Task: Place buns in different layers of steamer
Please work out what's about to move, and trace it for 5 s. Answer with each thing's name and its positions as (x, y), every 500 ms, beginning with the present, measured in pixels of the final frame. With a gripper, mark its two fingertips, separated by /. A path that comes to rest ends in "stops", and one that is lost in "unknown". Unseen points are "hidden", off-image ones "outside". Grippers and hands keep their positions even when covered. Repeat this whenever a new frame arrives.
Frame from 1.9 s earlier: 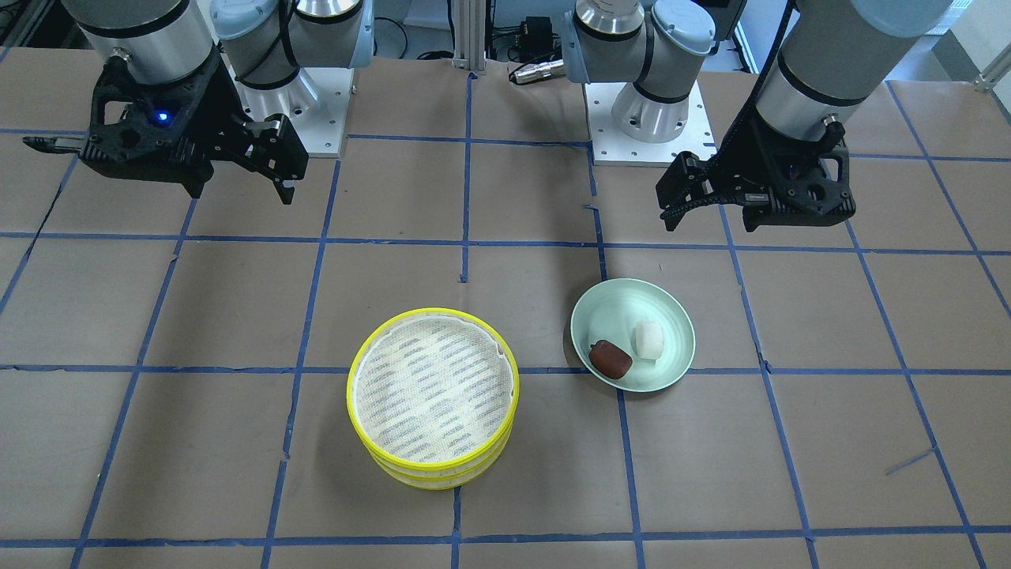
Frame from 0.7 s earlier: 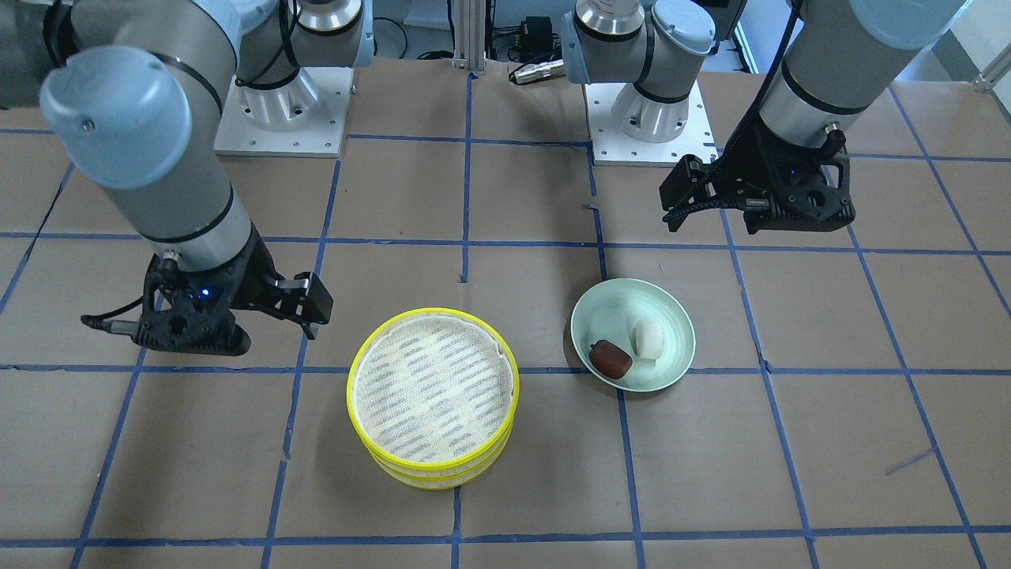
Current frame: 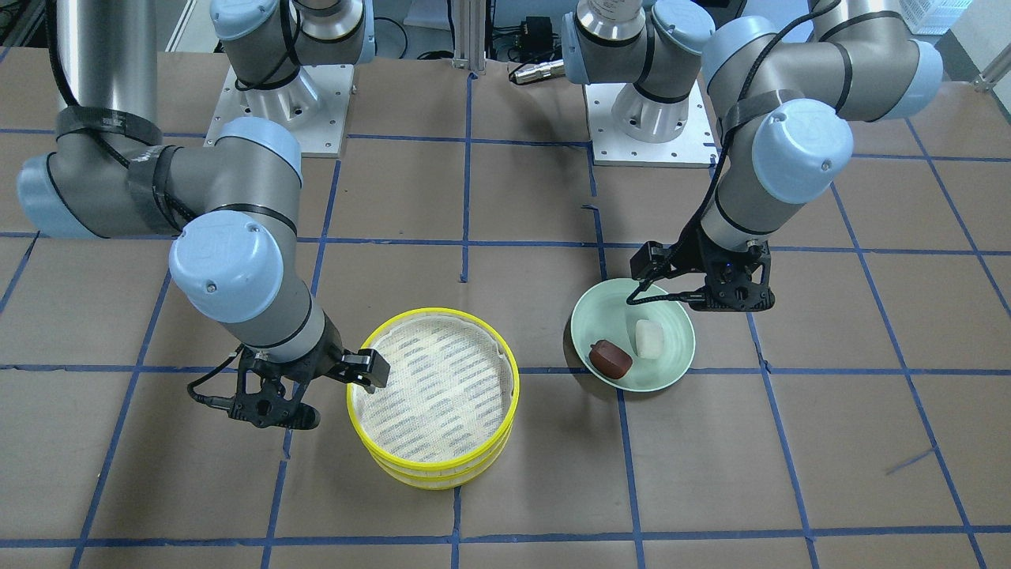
yellow steamer layer with cloth liner: (433, 392) (433, 392) (421, 394) (375, 375) (317, 346) (258, 317) (223, 307) (192, 301) (161, 294) stops
white bun: (648, 338) (648, 338) hidden hidden hidden (670, 345) (607, 360) (534, 377) (461, 395) stops
robot's left gripper: (703, 285)/(644, 285) (689, 316)/(634, 316) (679, 335)/(627, 335) (664, 342)/(637, 343) (670, 351)/(664, 351) (677, 339)/(672, 339) (581, 334)/(576, 335) (476, 374)/(471, 374) (460, 388)/(445, 389) (489, 386)/(429, 386) (479, 378)/(418, 384)
robot's right gripper: (370, 385)/(306, 375) (377, 388)/(319, 380) (351, 390)/(328, 388) (339, 385)/(332, 385) (318, 357)/(311, 356) (194, 311)/(187, 311) (81, 293)/(74, 293) stops

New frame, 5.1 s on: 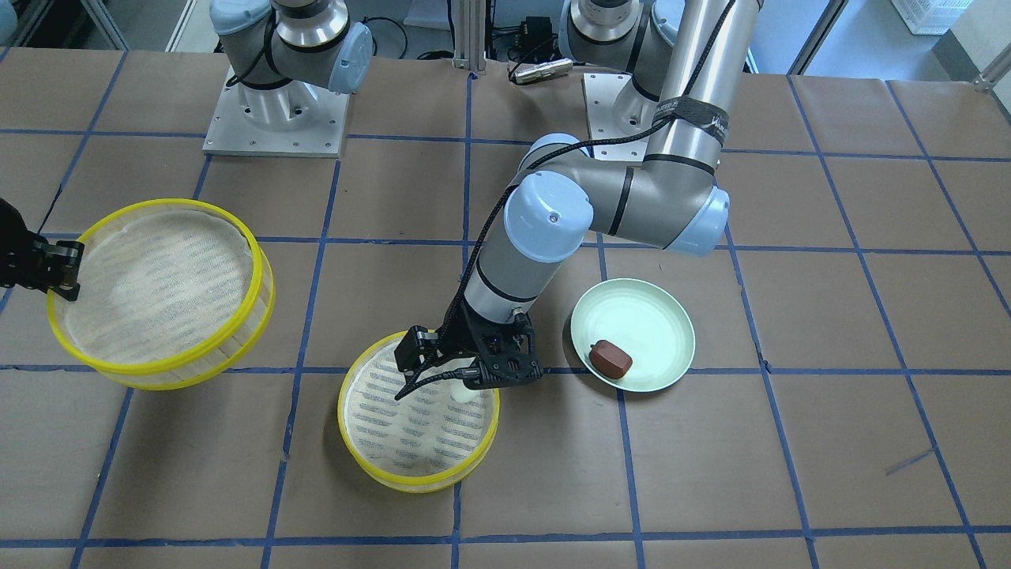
yellow steamer layer with cloth liner: (161, 294) (201, 308) (240, 322) (318, 355) (412, 395) stops
white bun: (463, 390) (438, 402) (413, 414) hidden hidden hidden hidden hidden hidden hidden hidden
robot's left gripper: (471, 374)/(411, 380) (461, 372)/(400, 374) (611, 410)/(546, 395) (721, 319)/(652, 310) (747, 262)/(673, 254) (733, 258)/(661, 249) (733, 257)/(661, 246) (728, 257)/(657, 246) (715, 274)/(647, 264) (698, 301)/(636, 293) (668, 332)/(610, 330)
robot's right gripper: (75, 293)/(68, 294) (77, 293)/(69, 293) (132, 305)/(124, 305) (267, 340)/(260, 339) (335, 375)/(329, 373) (339, 375)/(333, 374) stops

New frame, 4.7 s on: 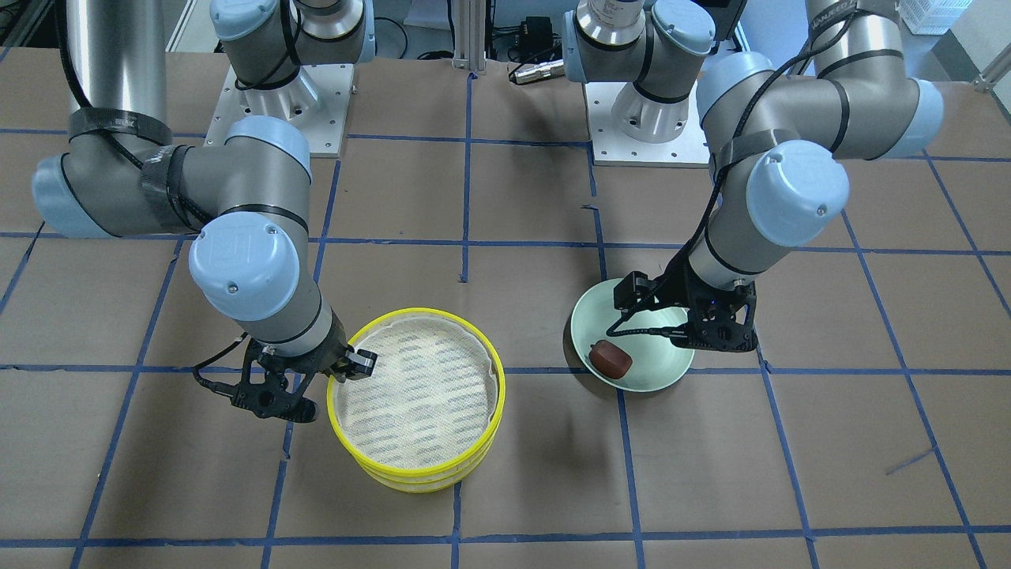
brown bun: (610, 359) (610, 359) (610, 359) (612, 361) (618, 365) (637, 336) (657, 282) (584, 296) (474, 338) (444, 356) (432, 366)
robot's left gripper: (686, 318)/(626, 313) (659, 341)/(602, 340) (645, 351)/(592, 353) (634, 352)/(586, 354) (623, 358)/(612, 358) (638, 334)/(632, 334) (666, 266)/(659, 267) (630, 269)/(623, 269) (483, 329)/(477, 329) (422, 354)/(409, 354) (464, 362)/(400, 359)
robot's right gripper: (343, 373)/(337, 372) (345, 373)/(339, 372) (343, 374)/(337, 372) (343, 374)/(337, 372) (343, 376)/(336, 374) (349, 378)/(330, 373) (326, 349)/(264, 337) (270, 223)/(191, 214) (282, 192)/(199, 185) stops

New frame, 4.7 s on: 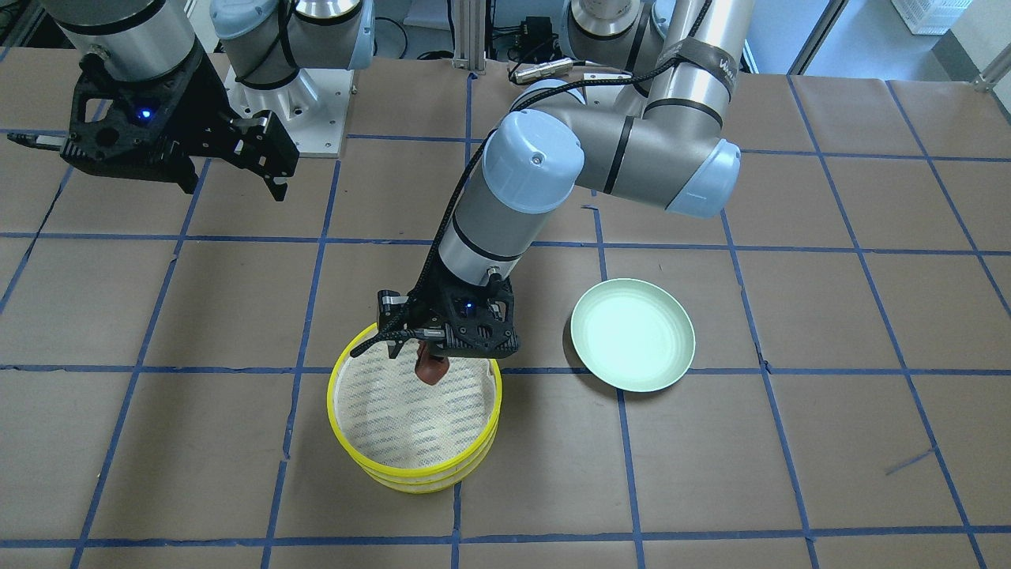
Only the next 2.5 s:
robot's left gripper: (435, 355)/(397, 354) (483, 369)/(415, 364) (633, 360)/(566, 350) (746, 258)/(677, 257) (746, 234)/(677, 232) (734, 226)/(664, 224)

